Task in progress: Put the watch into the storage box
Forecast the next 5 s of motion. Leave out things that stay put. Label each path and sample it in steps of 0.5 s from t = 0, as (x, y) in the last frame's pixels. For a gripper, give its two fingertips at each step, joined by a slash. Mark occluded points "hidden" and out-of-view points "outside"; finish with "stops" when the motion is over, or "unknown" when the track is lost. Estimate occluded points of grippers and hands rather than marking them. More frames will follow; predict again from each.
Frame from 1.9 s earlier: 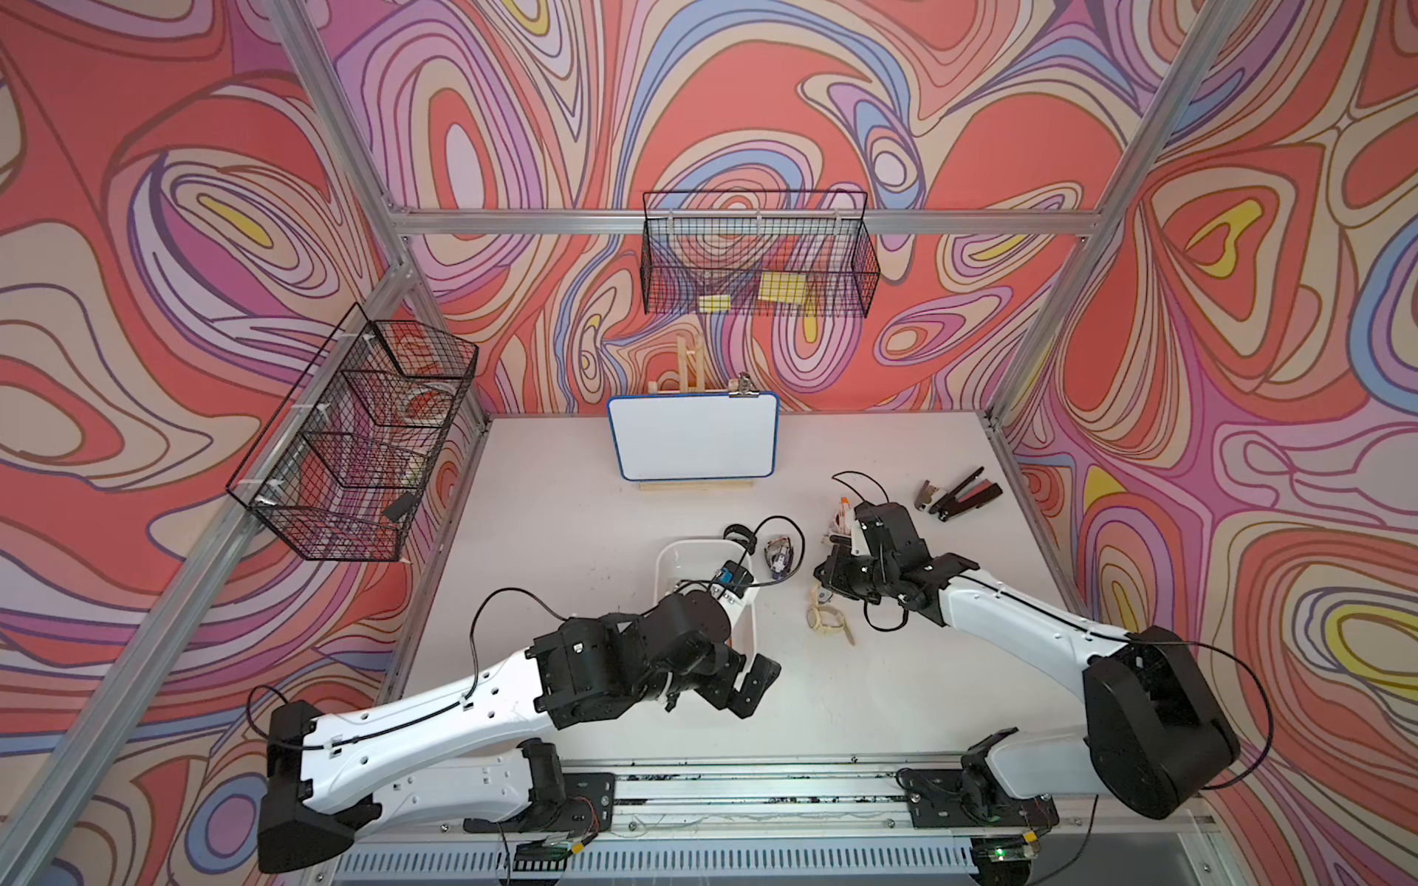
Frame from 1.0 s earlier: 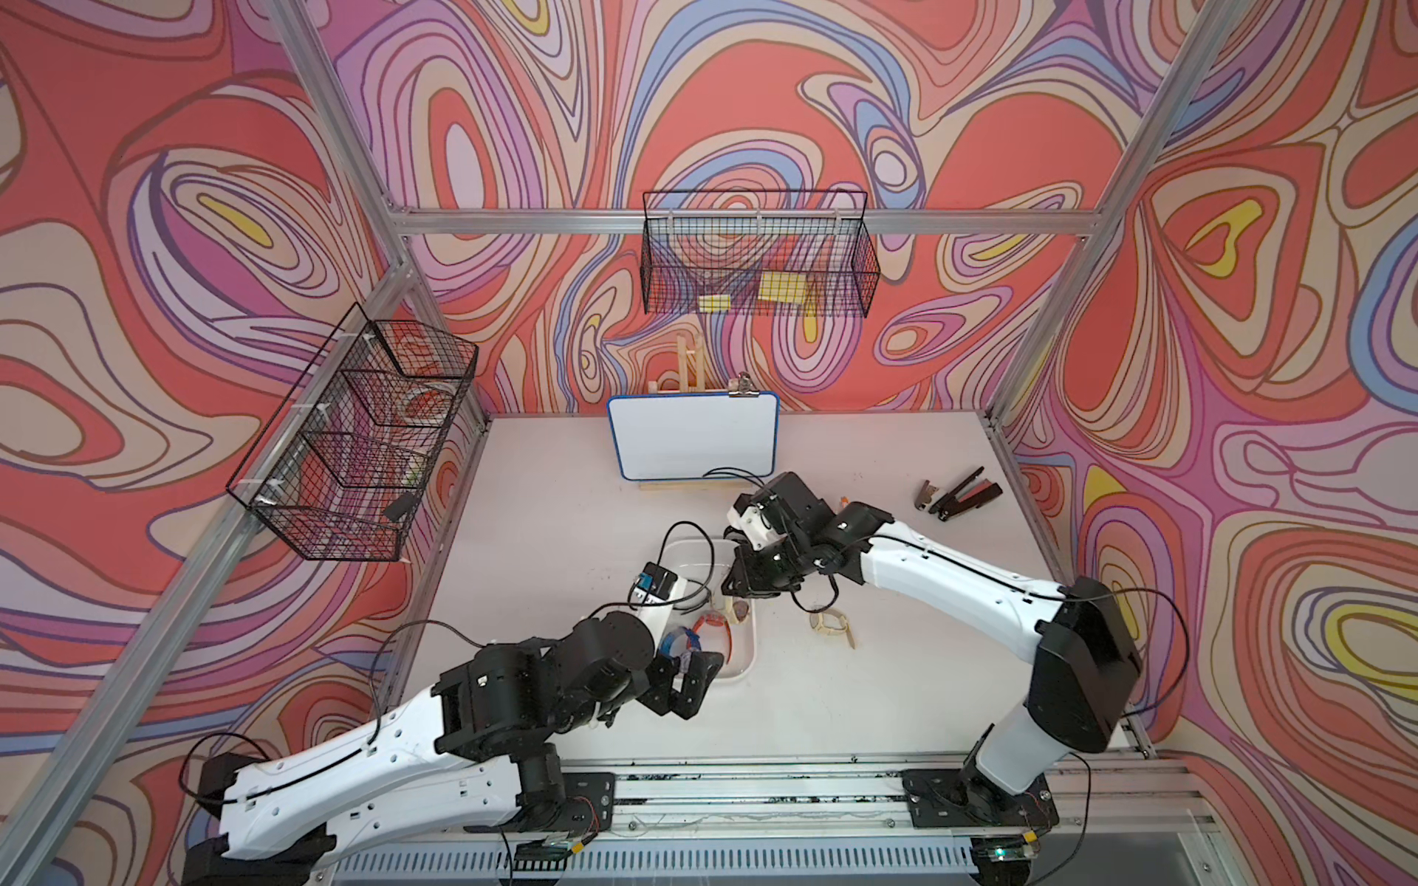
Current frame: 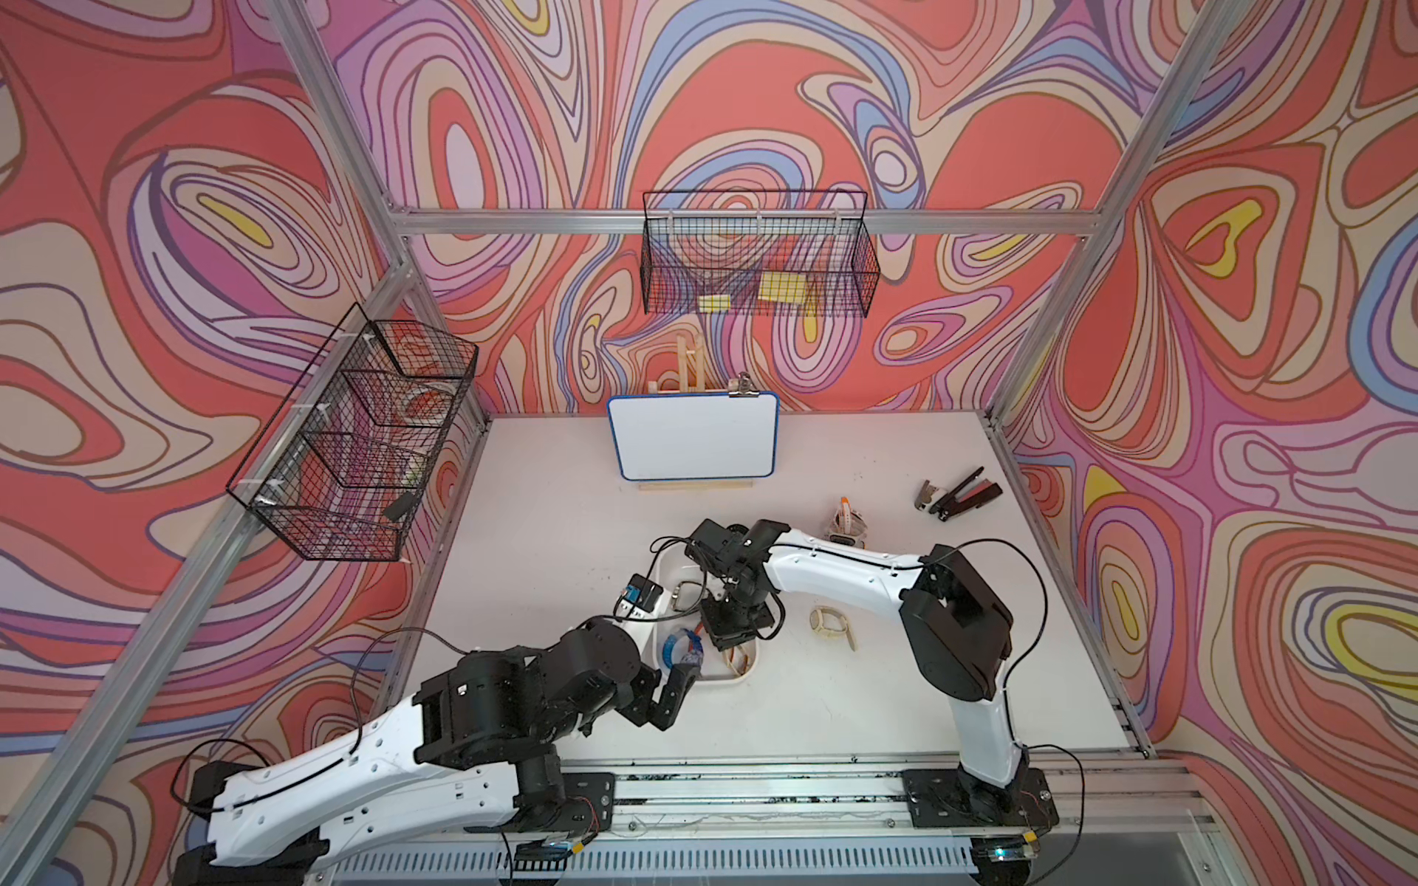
robot's left gripper: (642, 636)/(698, 671) (641, 636)/(698, 671) (665, 641)/(720, 679) (769, 639)/(823, 675) (803, 633)/(842, 648) (816, 624)/(847, 633) (809, 614)/(833, 621) (808, 616)/(827, 622) (812, 618)/(822, 622) (810, 619)/(817, 622) (801, 604)/(807, 606)
robot's right gripper: (720, 648)/(724, 647) (708, 649)/(727, 644) (724, 605)/(762, 603) (844, 571)/(894, 591) (872, 603)/(922, 618) (893, 646)/(942, 650) stops

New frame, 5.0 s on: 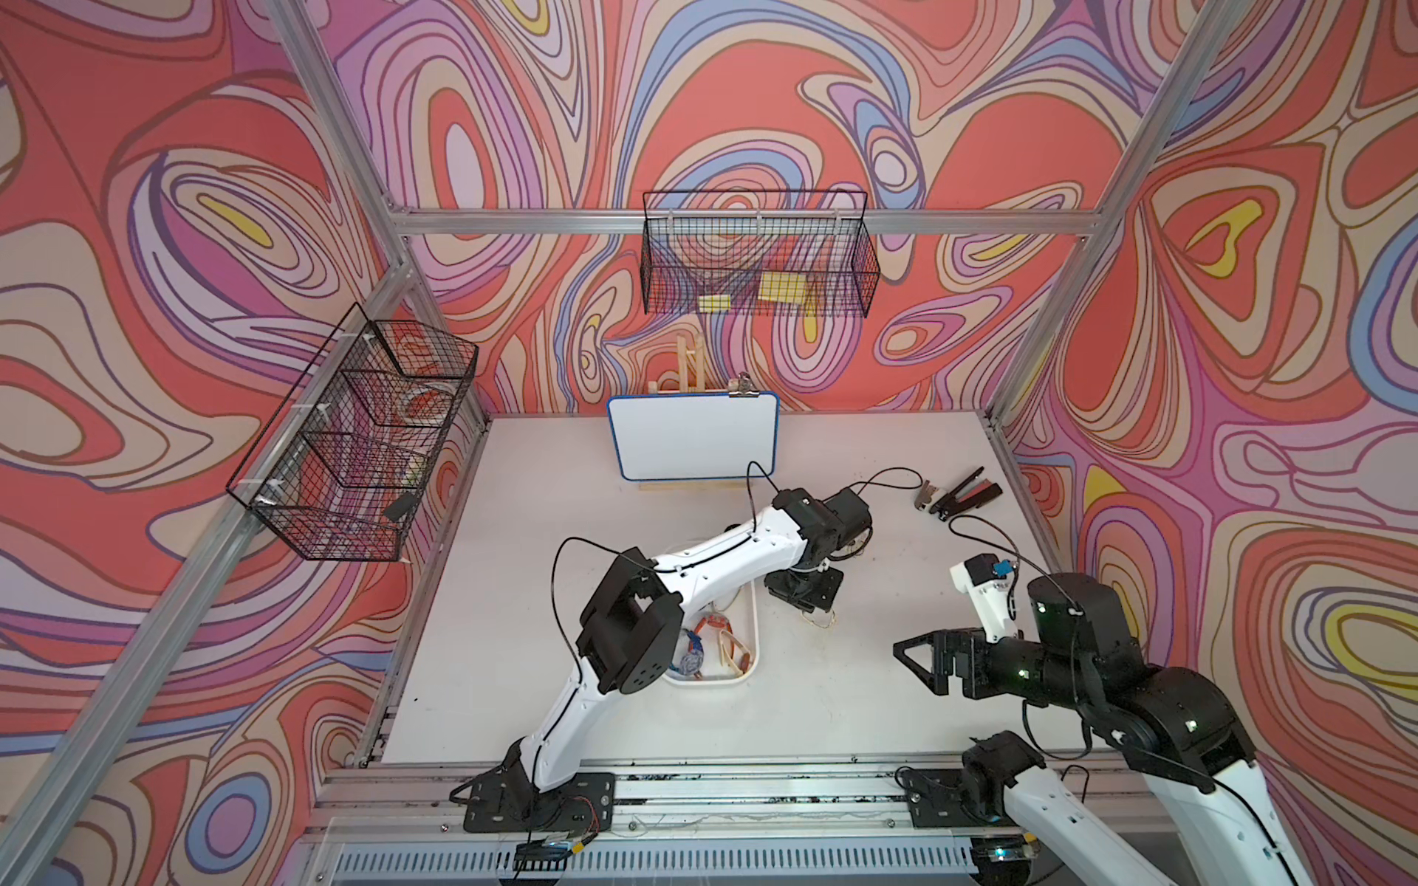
cream strap watch: (818, 618) (771, 587) (709, 576) (711, 574) (709, 572) (707, 574) (707, 574) hidden (707, 574) stops
robot's left gripper: (802, 605)/(808, 608) (755, 571)/(762, 573) (685, 560)/(692, 562) (691, 564)/(697, 566) (692, 558)/(698, 560) (679, 556)/(703, 562) (688, 525)/(736, 537) (701, 614)/(752, 660) (717, 640)/(768, 692) (715, 639)/(767, 690) (704, 629)/(759, 676)
robot's right gripper: (895, 648)/(942, 644) (890, 642)/(935, 637) (883, 635)/(927, 631) (879, 635)/(922, 632) (877, 638)/(921, 636) (878, 637)/(921, 635) (862, 611)/(910, 627) (842, 536)/(885, 558) (837, 507)/(860, 514) stops

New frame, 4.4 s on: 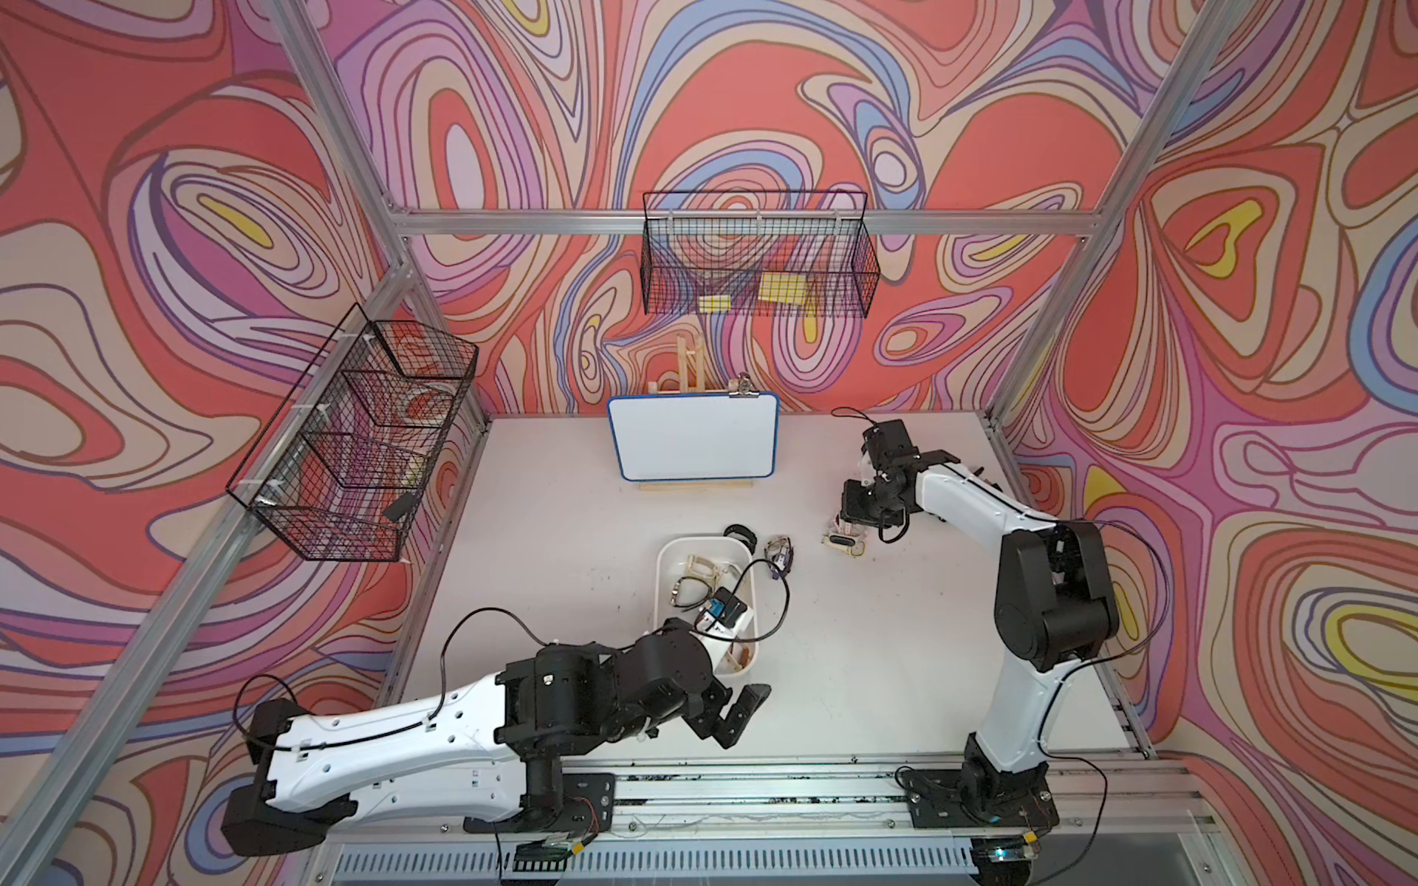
orange and white watch: (844, 516) (831, 510) (818, 504) (804, 498) (710, 583) (687, 608) (685, 614) (682, 618) (682, 618) (682, 618) hidden
robot's left gripper: (715, 641)/(768, 692) (706, 631)/(761, 678) (696, 627)/(752, 673) (686, 625)/(742, 671) (652, 616)/(711, 659) (642, 616)/(702, 657) (639, 615)/(700, 655) (641, 616)/(702, 656) (648, 620)/(708, 662) (685, 639)/(741, 684) (697, 630)/(754, 670)
robot's right gripper: (841, 515)/(858, 518) (842, 518)/(850, 519) (846, 509)/(851, 510) (801, 500)/(805, 502) (694, 592)/(698, 593) (681, 606)/(686, 607) (672, 606)/(678, 609) (679, 612)/(694, 616) (694, 585)/(712, 590) (832, 533)/(859, 546) (864, 531)/(890, 545)

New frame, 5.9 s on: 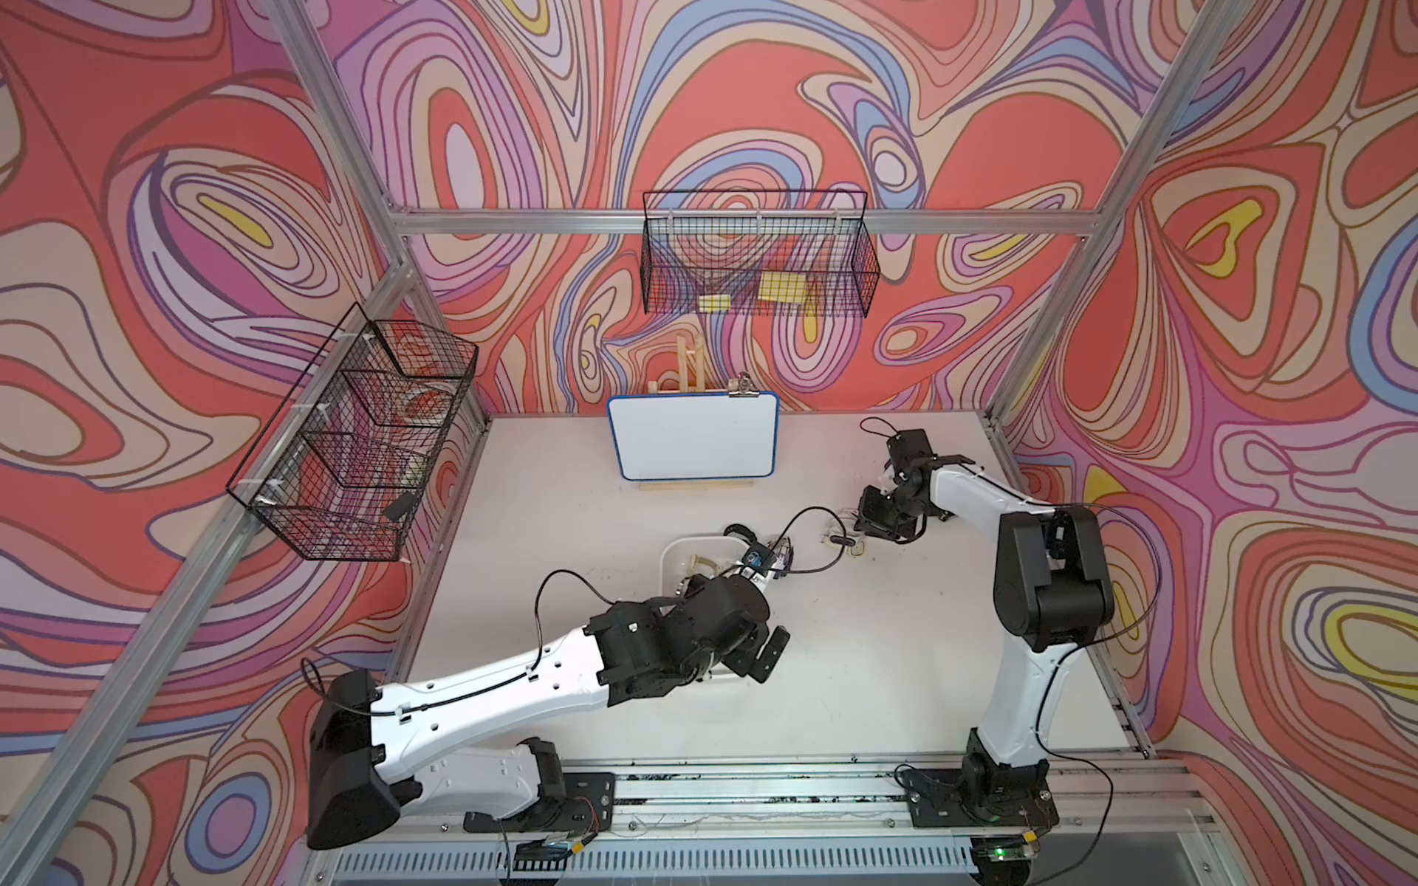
pale watch with dark face: (844, 534) (846, 532) (825, 539) (747, 582) (724, 591) (721, 593) (711, 596) (709, 599) (709, 600) hidden (709, 600)
robot's left gripper: (726, 594)/(782, 633) (724, 591)/(780, 631) (706, 586)/(764, 623) (642, 591)/(705, 622) (631, 596)/(694, 626) (629, 598)/(692, 628) (626, 599)/(690, 628) (626, 598)/(689, 627) (635, 602)/(697, 633) (725, 573)/(783, 601) (771, 557)/(816, 578)
robot's right gripper: (855, 528)/(866, 533) (859, 534)/(861, 535) (849, 527)/(851, 527) (750, 575)/(752, 575) (735, 582)/(737, 582) (733, 578)/(735, 577) (719, 587)/(721, 586) (718, 590)/(726, 586) (710, 580)/(750, 566) (827, 541)/(879, 549) (865, 565)/(918, 578)

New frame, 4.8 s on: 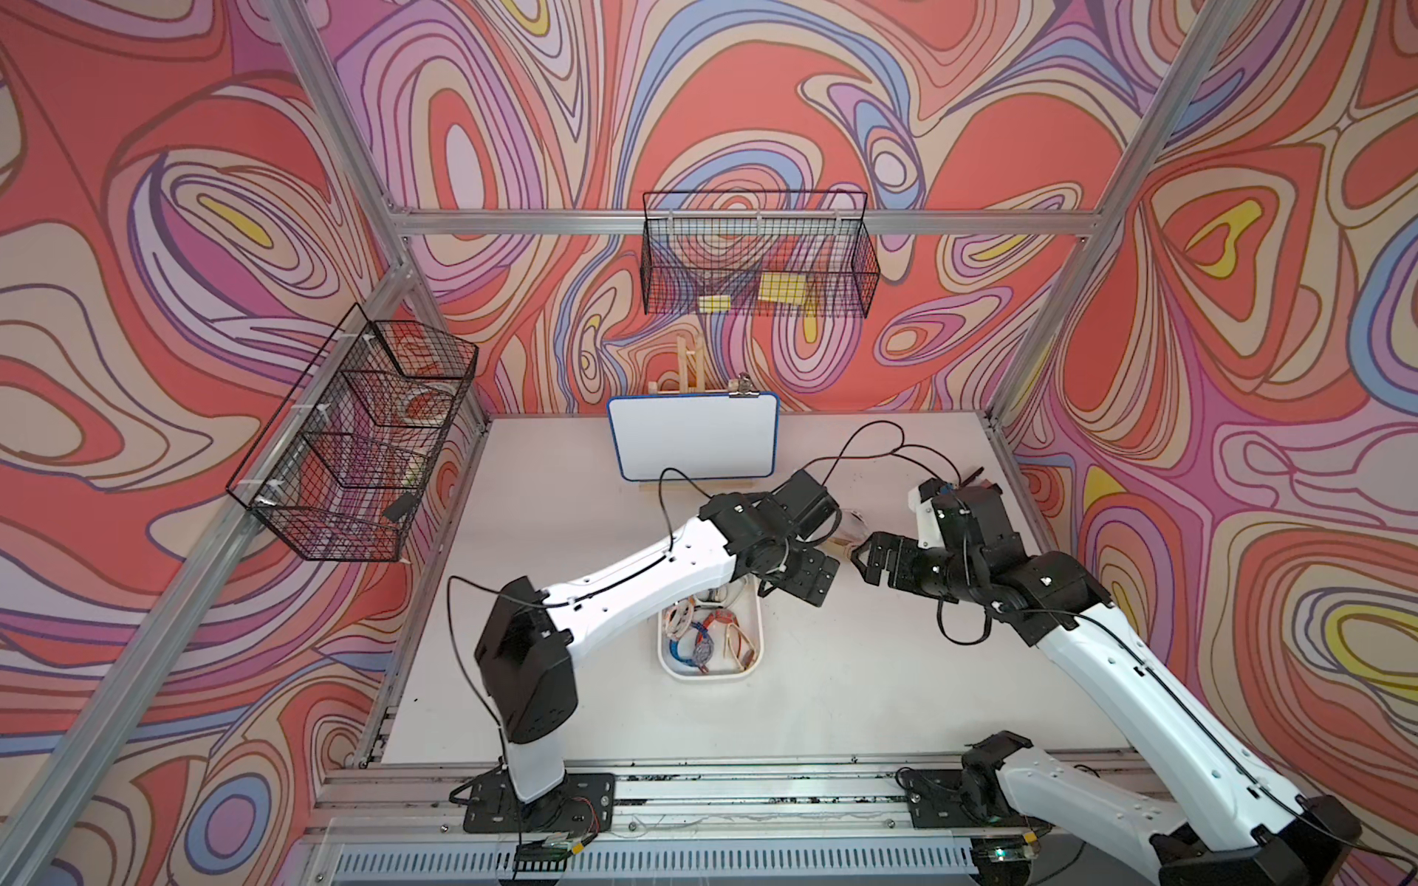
silver metal watch: hidden hidden (778, 552) (778, 552) (778, 552) (778, 552) (778, 552) (755, 564) (737, 608) stops
robot's left gripper: (773, 560)/(825, 585) (772, 549)/(808, 566) (772, 548)/(803, 563) (772, 552)/(797, 565) (775, 556)/(793, 566) (778, 558)/(787, 562) (785, 546)/(794, 550) (760, 553)/(770, 554) (735, 604)/(744, 601) stops

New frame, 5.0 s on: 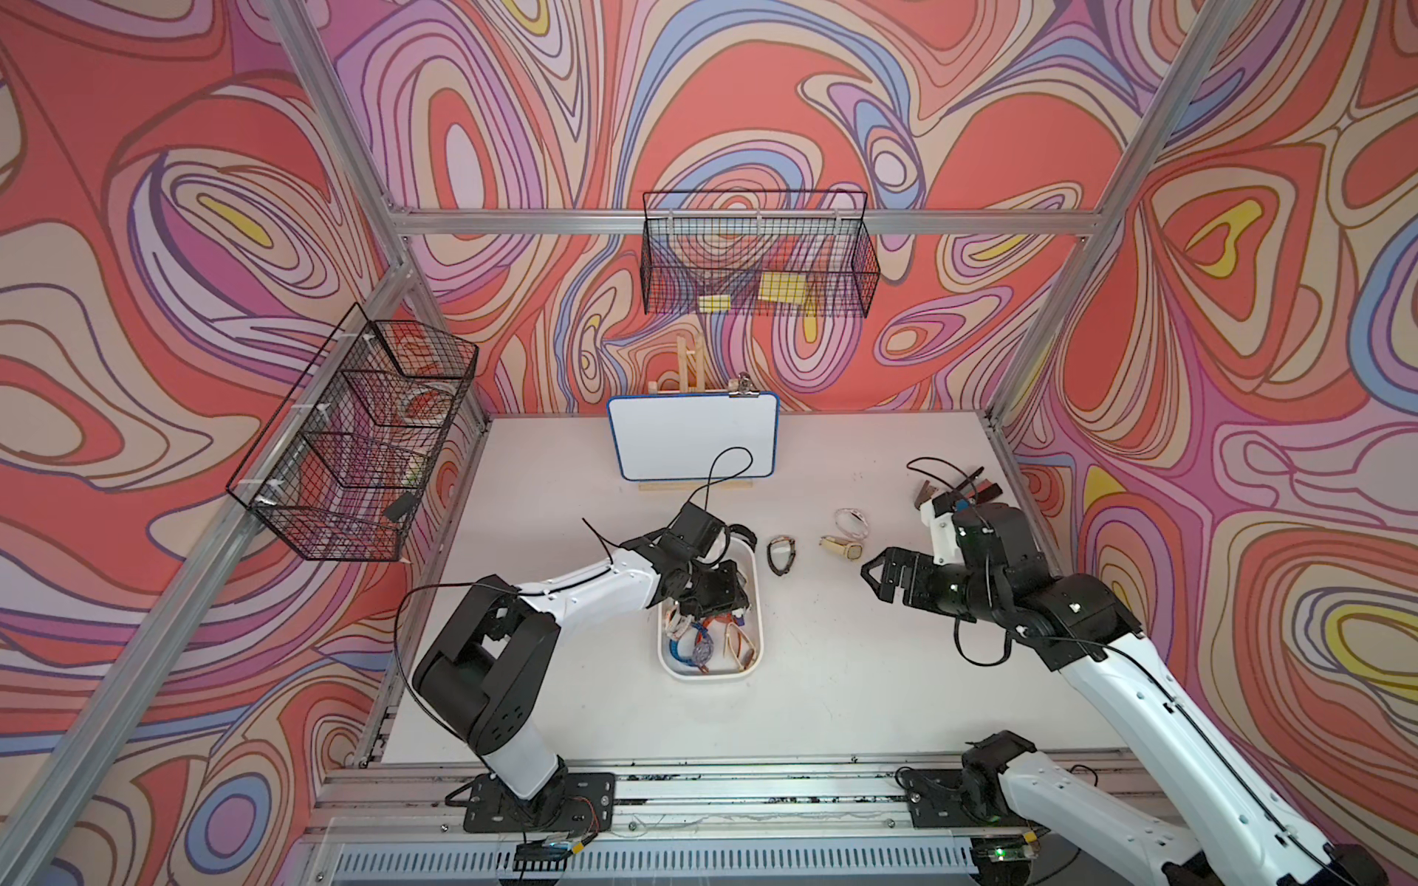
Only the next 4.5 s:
dark strap watch: (780, 556) (780, 556) (780, 556) (780, 556) (780, 556) (782, 560) (780, 556) (724, 561) (693, 570) (685, 573)
robot's left gripper: (735, 605)/(747, 602) (718, 582)/(751, 576) (672, 571)/(721, 583) (632, 608)/(684, 632) (624, 609)/(679, 640) (622, 604)/(677, 636) (625, 600)/(681, 635) (617, 595)/(676, 628) (608, 595)/(668, 626) (602, 597)/(663, 628)
robot's right gripper: (864, 570)/(916, 583) (858, 568)/(909, 580) (815, 567)/(850, 580) (789, 553)/(810, 561) (782, 559)/(800, 563) (789, 561)/(795, 562) (790, 555)/(794, 555) (718, 553)/(723, 552) (699, 566)/(704, 565) (688, 564)/(692, 563)

